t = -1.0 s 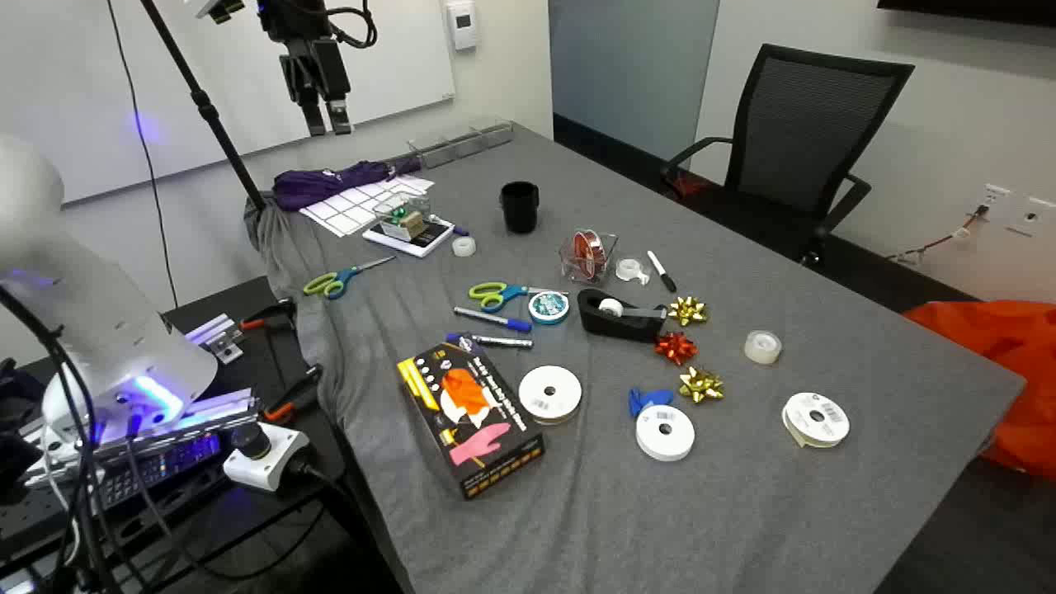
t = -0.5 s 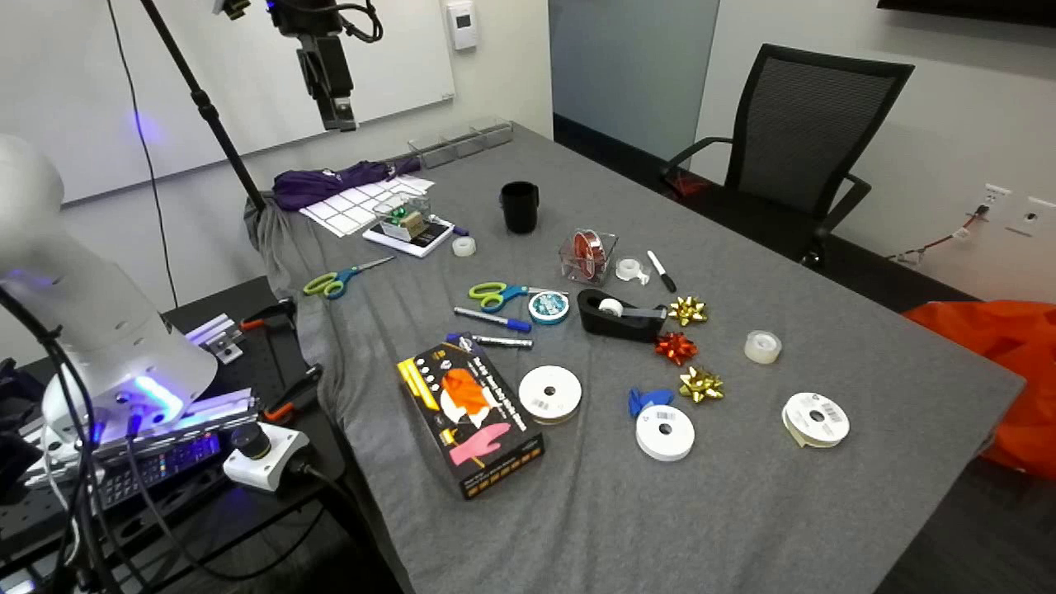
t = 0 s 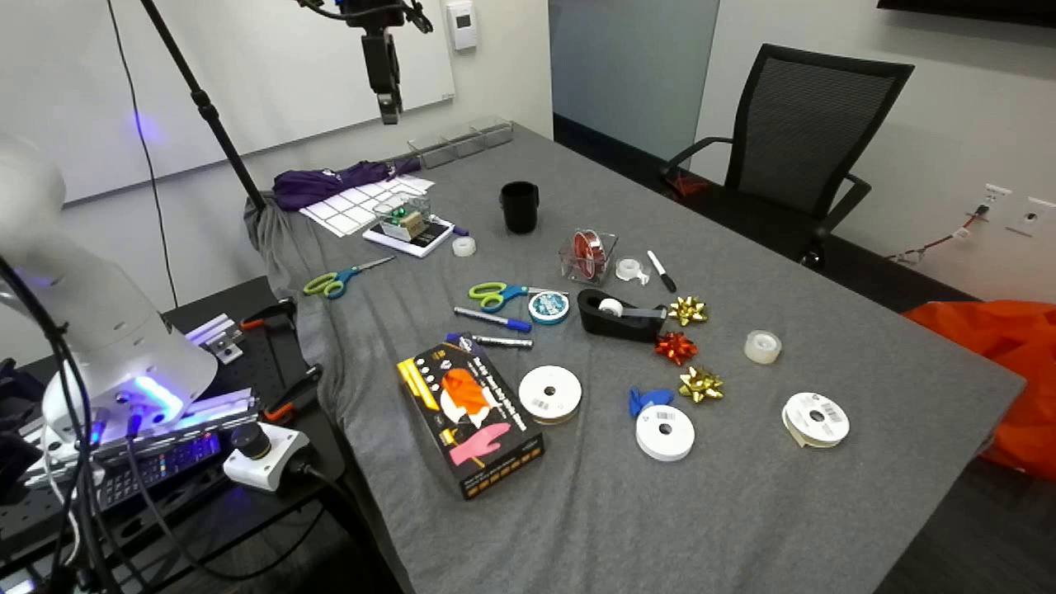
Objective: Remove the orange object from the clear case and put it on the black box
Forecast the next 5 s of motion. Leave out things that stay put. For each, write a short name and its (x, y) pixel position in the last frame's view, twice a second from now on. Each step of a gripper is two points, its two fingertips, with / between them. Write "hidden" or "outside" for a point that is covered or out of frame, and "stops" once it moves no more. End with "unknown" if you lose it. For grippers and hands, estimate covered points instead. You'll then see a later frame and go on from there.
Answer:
gripper: (395, 121)/(398, 111) (456, 106)/(470, 86) (482, 98)/(501, 76) (492, 123)/(519, 101) (523, 162)/(561, 143) (545, 191)/(586, 179) (555, 215)/(596, 208) (567, 232)/(609, 224) (568, 239)/(609, 231) (572, 243)/(603, 236) (582, 248)/(595, 245)

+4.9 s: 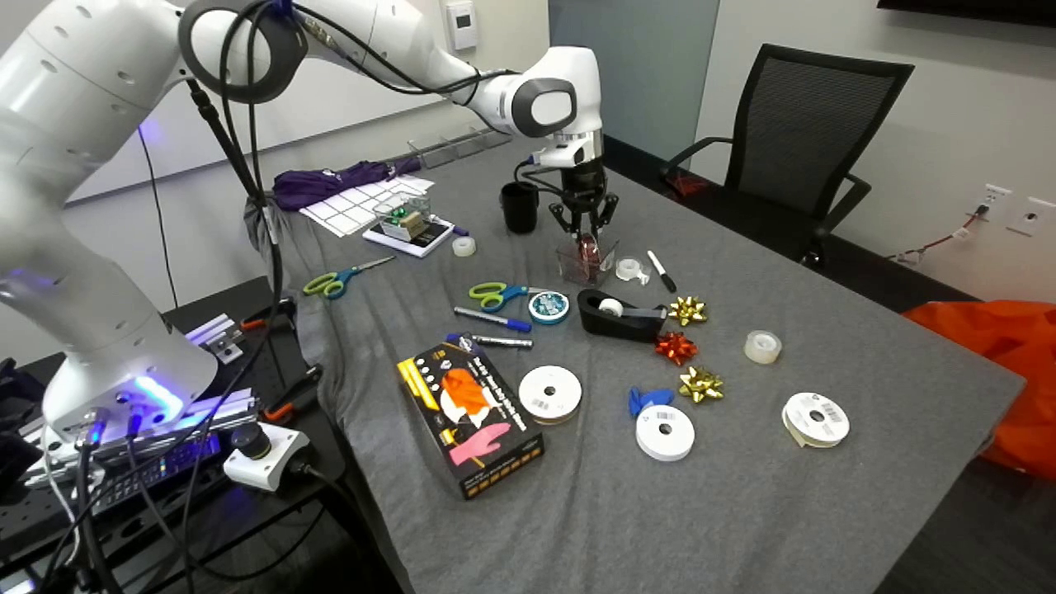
orange ribbon spool: (589, 254) (590, 244) (592, 212) (565, 197) (522, 225) (480, 252) (465, 292) (451, 338) (461, 357) (465, 373) (463, 383)
gripper: (582, 248)/(595, 245) (584, 243)/(597, 240) (589, 209)/(601, 204) (567, 179)/(578, 174) (525, 197)/(535, 192) (481, 242)/(490, 237) (470, 276)/(478, 273) (458, 318)/(464, 317) (468, 339)/(471, 336) (474, 353)/(475, 351) (465, 368)/(464, 367)

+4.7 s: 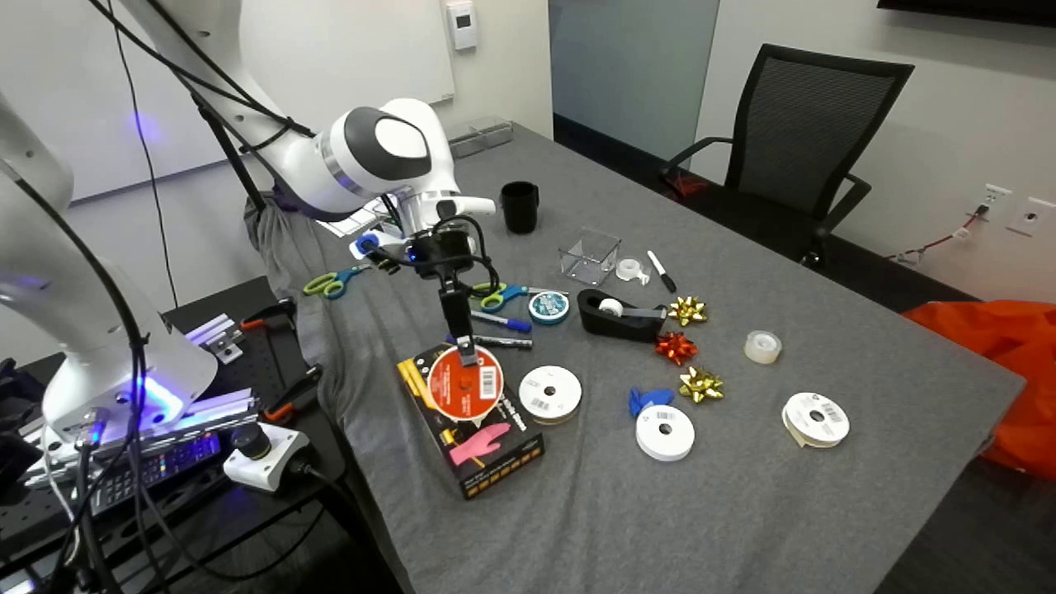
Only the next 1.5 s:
gripper: (472, 361)/(472, 359) (461, 364)/(459, 360) (448, 328)/(445, 310) (449, 283)/(446, 254)

